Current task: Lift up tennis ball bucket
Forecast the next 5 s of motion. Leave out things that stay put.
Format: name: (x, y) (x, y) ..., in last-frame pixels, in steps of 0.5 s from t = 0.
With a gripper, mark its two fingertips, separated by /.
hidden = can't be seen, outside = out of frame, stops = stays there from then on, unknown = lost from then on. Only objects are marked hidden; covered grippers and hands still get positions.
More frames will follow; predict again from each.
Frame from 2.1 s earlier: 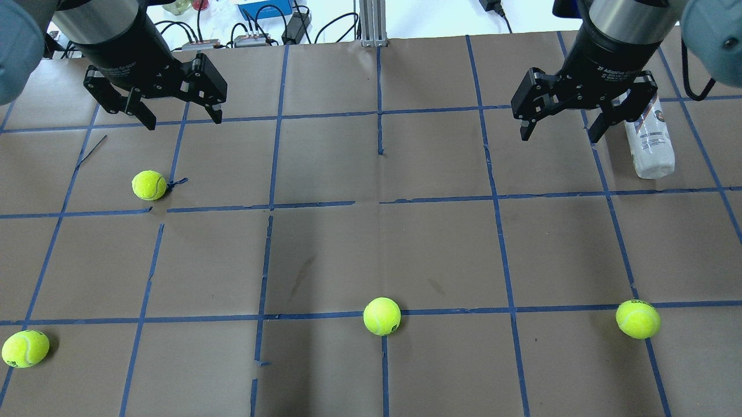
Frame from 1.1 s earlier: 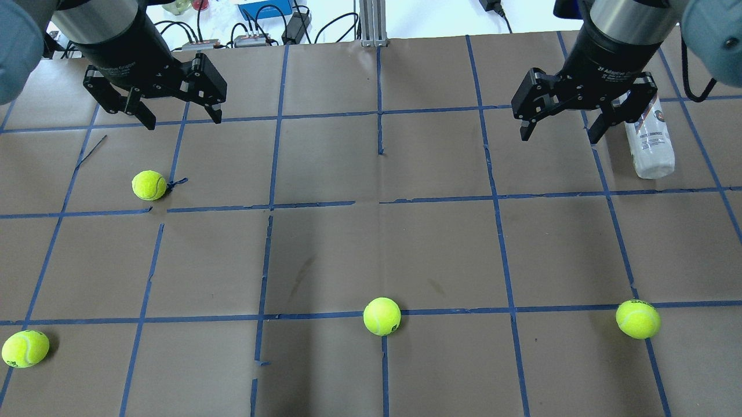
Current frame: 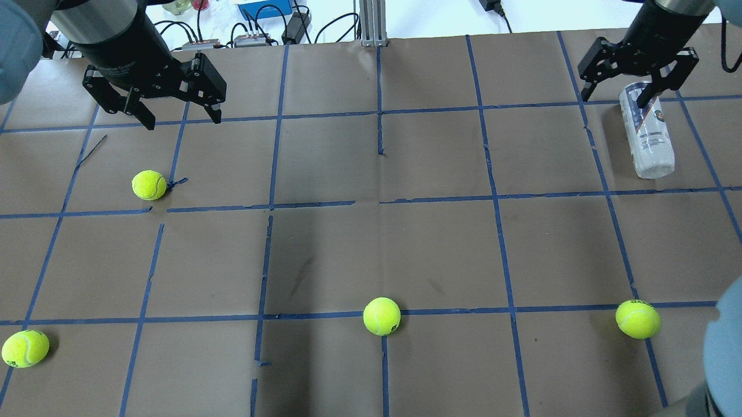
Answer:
white and blue tennis ball can: (647, 130) (647, 130) (647, 130) (647, 130) (650, 130) (651, 131) (638, 116) (591, 98) (458, 98) (380, 141) (336, 179)
robot's right gripper: (586, 99)/(638, 105) (619, 109)/(666, 114) (628, 113)/(673, 114) (634, 119)/(677, 116) (635, 127)/(675, 126) (630, 132)/(667, 132) (639, 127)/(665, 125) (585, 99)/(609, 90) (449, 106)/(467, 89) (369, 157)/(376, 132) (335, 195)/(331, 169)

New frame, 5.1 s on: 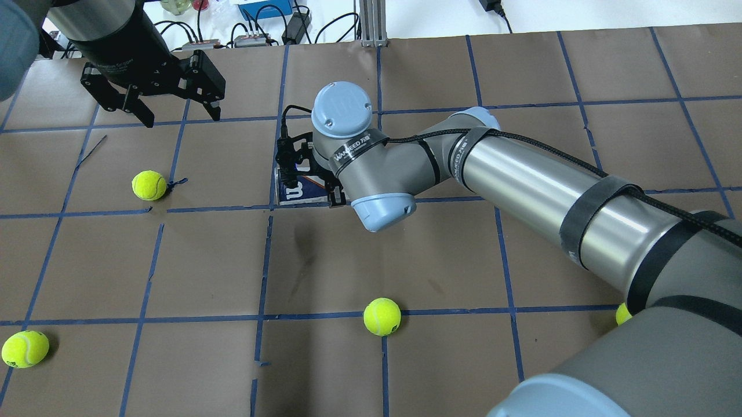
white and blue tennis ball can: (332, 183) (333, 193) (332, 199) (332, 199) (332, 199) (332, 199) (332, 199) (332, 199) (335, 194) (332, 177) (308, 138)
robot's left gripper: (155, 122)/(216, 116) (157, 120)/(216, 113) (163, 118)/(221, 110) (161, 127)/(215, 117) (207, 158)/(249, 147) (238, 190)/(268, 173) (265, 206)/(289, 190) (283, 209)/(303, 193) (301, 196)/(309, 186) (306, 168)/(307, 166) (290, 117)/(292, 115)
robot's right gripper: (333, 197)/(330, 171) (335, 209)/(330, 181) (341, 215)/(335, 178) (375, 183)/(373, 143) (487, 149)/(497, 108) (542, 155)/(572, 121) (528, 166)/(577, 147) (509, 160)/(558, 144) (507, 127)/(565, 118) (508, 125)/(568, 118) (512, 129)/(573, 123)

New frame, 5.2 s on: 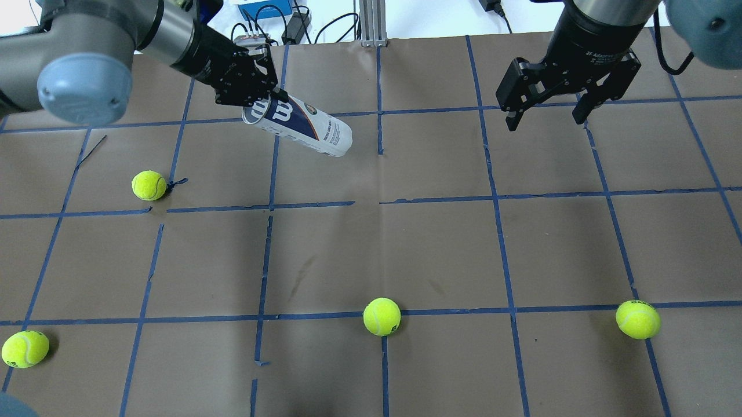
robot's left gripper: (284, 99)/(286, 97) (292, 76)/(295, 76) (314, 92)/(316, 92) (320, 101)/(331, 105) (303, 88)/(340, 98) (253, 74)/(306, 86) (185, 131)/(243, 135) (165, 143)/(224, 140) (165, 124)/(224, 119) stops
robot's right gripper: (512, 125)/(574, 119) (514, 119)/(575, 114) (503, 127)/(562, 121) (492, 133)/(549, 126) (497, 139)/(554, 133) (511, 126)/(569, 122) (520, 109)/(580, 108) (516, 104)/(578, 103) (510, 103)/(571, 101) stops

